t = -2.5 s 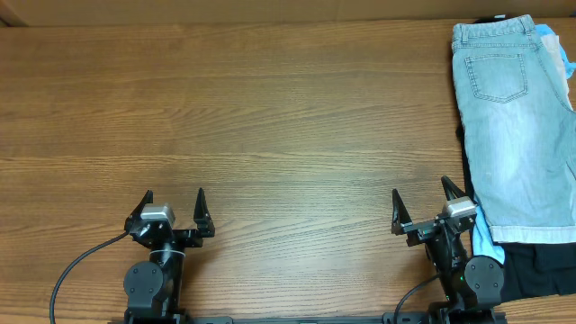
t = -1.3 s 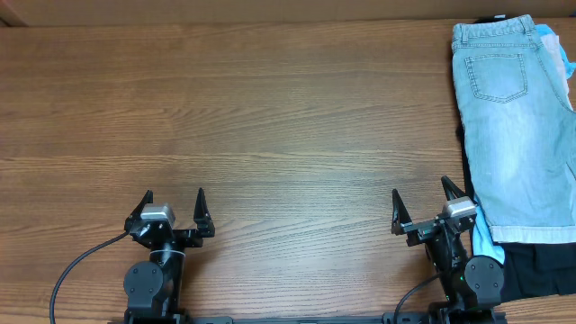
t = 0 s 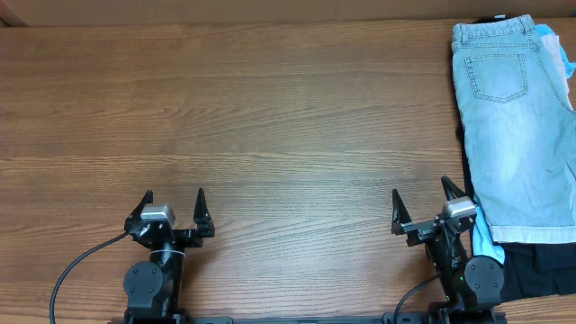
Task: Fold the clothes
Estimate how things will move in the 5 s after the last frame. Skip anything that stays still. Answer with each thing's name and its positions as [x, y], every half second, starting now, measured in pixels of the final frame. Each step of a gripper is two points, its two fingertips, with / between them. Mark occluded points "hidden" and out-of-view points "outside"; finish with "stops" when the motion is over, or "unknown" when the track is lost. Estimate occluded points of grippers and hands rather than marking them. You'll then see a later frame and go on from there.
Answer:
light blue denim shorts: [520, 133] [520, 133] [520, 133] [520, 133] [520, 133] [520, 133] [520, 133] [520, 133] [520, 133] [519, 133] [504, 137]
robot's left gripper: [153, 192]/[200, 190] [159, 191]/[205, 191] [129, 147]/[191, 159] [158, 119]/[219, 157] [245, 69]/[286, 87] [238, 58]/[289, 76] [239, 70]/[287, 77] [237, 80]/[283, 82] [232, 79]/[278, 81] [232, 79]/[278, 82] [202, 72]/[251, 74]
robot's right gripper: [395, 190]/[442, 178] [392, 191]/[439, 175] [403, 189]/[455, 165] [408, 156]/[462, 129] [404, 131]/[455, 123] [521, 65]/[569, 87] [444, 109]/[480, 117] [445, 125]/[476, 126] [474, 127]/[495, 130] [479, 136]/[479, 136] [465, 107]/[465, 107]

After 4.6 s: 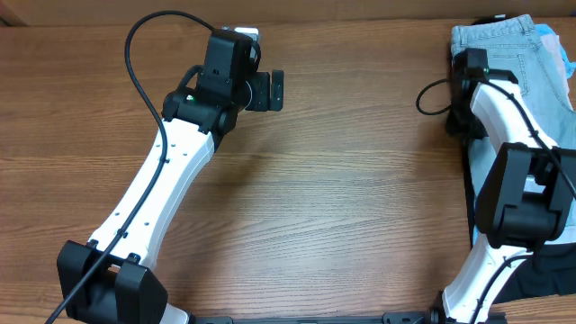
light blue denim shorts: [519, 133] [500, 138] [394, 152] [335, 175] [335, 175] [335, 175] [335, 175] [335, 175] [307, 154] [301, 154] [301, 154]
robot's left gripper: [232, 79]/[278, 83] [194, 72]/[243, 74] [158, 74]/[208, 71] [163, 92]/[211, 90] [239, 133]/[274, 137] [256, 166]/[290, 172] [252, 158]/[291, 164] [244, 154]/[283, 157] [226, 103]/[263, 102] [207, 62]/[250, 63] [194, 71]/[244, 60]
robot's right gripper: [479, 135]/[479, 135] [445, 109]/[446, 109] [289, 136]/[293, 135] [247, 158]/[290, 139] [361, 93]/[403, 98] [359, 122]/[398, 126] [358, 120]/[397, 124] [357, 119]/[397, 122] [354, 111]/[391, 114] [346, 112]/[385, 117] [358, 111]/[402, 117]

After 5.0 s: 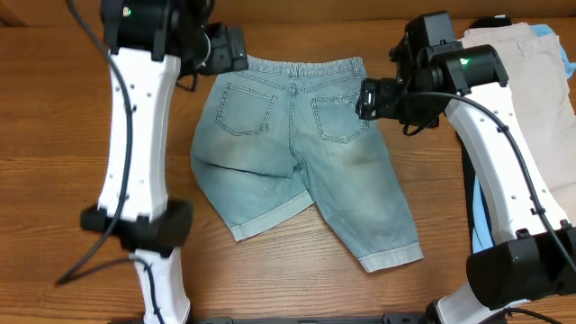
light blue denim shorts: [301, 154] [301, 154] [301, 154] [301, 156] [302, 164] [304, 171] [306, 177] [306, 177] [298, 176] [243, 177] [198, 186]
robot's left gripper: [194, 71]/[244, 60] [202, 183]/[250, 175] [215, 232]/[252, 225] [231, 232]/[240, 230] [206, 267]/[208, 267] [207, 298]/[236, 282] [205, 178]/[246, 162] [242, 115]/[281, 123] [270, 116]/[303, 134] [158, 144]/[196, 134] [122, 162]/[160, 141]
robot's right gripper: [358, 111]/[402, 117] [362, 108]/[408, 113] [365, 106]/[411, 111] [365, 106]/[412, 110] [364, 97]/[410, 102] [365, 98]/[411, 101] [323, 108]/[364, 101] [377, 107]/[418, 116] [379, 123]/[418, 132] [373, 118]/[412, 127] [326, 128]/[363, 132]

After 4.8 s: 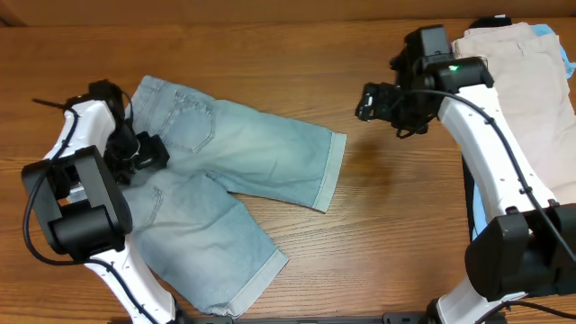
light blue denim shorts: [198, 186] [198, 186] [198, 186] [230, 176] [238, 174] [240, 173] [244, 172] [254, 167] [264, 162] stops
robot's left gripper: [132, 184]/[166, 166] [113, 104]/[157, 83] [152, 89]/[200, 77] [154, 81]/[202, 70] [154, 79]/[202, 69] [154, 82]/[203, 73] [154, 88]/[203, 79] [152, 125]/[201, 114] [129, 168]/[179, 138] [152, 239]/[174, 197] [148, 227]/[163, 196]
robot's right gripper: [354, 114]/[391, 122] [303, 162]/[336, 160] [322, 173]/[334, 172] [361, 124]/[365, 125] [328, 169]/[349, 167] [312, 245]/[327, 240] [343, 225]/[344, 225] [381, 136]/[391, 139] [384, 150]/[419, 156] [355, 184]/[397, 193] [355, 211]/[390, 223]

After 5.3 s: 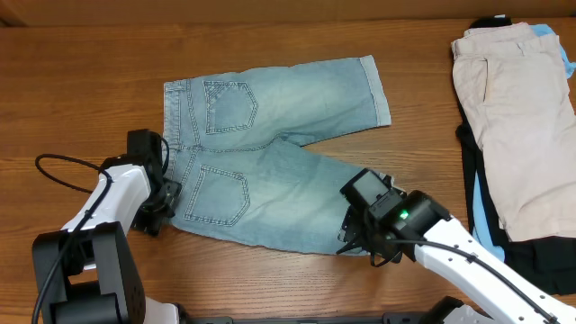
light blue denim shorts: [266, 161] [267, 160] [269, 160] [272, 149] [265, 151] [259, 154] [256, 154] [259, 153] [262, 151] [268, 151] [285, 155]
robot's left gripper: [152, 230]/[166, 202] [163, 206]/[164, 205] [163, 205]/[164, 205] [165, 200]/[166, 200] [146, 184]/[146, 184] [149, 199]/[149, 199] [146, 172]/[147, 170] [138, 181]/[157, 149] [144, 176]/[177, 146] [143, 182]/[178, 154] [134, 175]/[167, 144]
robot's right gripper: [348, 232]/[379, 244] [358, 249]/[373, 257] [357, 251]/[375, 261] [375, 227]/[375, 228] [408, 178]/[408, 178] [380, 130]/[380, 130] [348, 94]/[349, 94] [335, 84]/[374, 91] [359, 119]/[390, 121] [356, 126]/[359, 125] [410, 149]/[410, 150]

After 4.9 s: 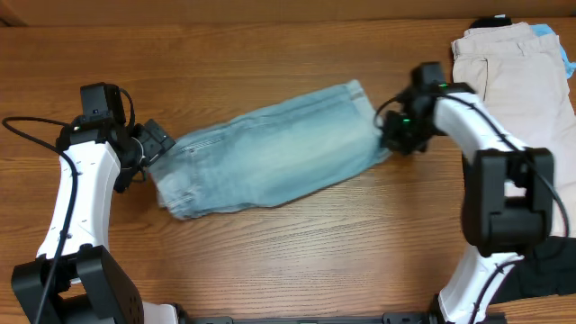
light blue denim shorts: [274, 153] [321, 161] [322, 161] [316, 161] [293, 163] [313, 166] [331, 165] [339, 149] [308, 131] [311, 143] [324, 155]
robot's left gripper: [133, 175]/[165, 145] [141, 185]/[177, 157] [194, 175]/[232, 165] [215, 186]/[222, 184] [177, 144]/[179, 144] [275, 127]/[276, 127] [347, 144]/[348, 144] [296, 111]/[297, 111] [245, 96]/[247, 96] [268, 106]/[270, 106] [338, 110]/[340, 110]
robot's right gripper: [387, 145]/[387, 145] [420, 141]/[454, 161] [406, 123]/[447, 136] [404, 122]/[438, 132] [383, 134]/[384, 134] [385, 135]/[385, 135] [417, 128]/[417, 128] [395, 131]/[396, 131] [373, 148]/[373, 148] [366, 151]/[366, 151] [367, 153]/[367, 153]

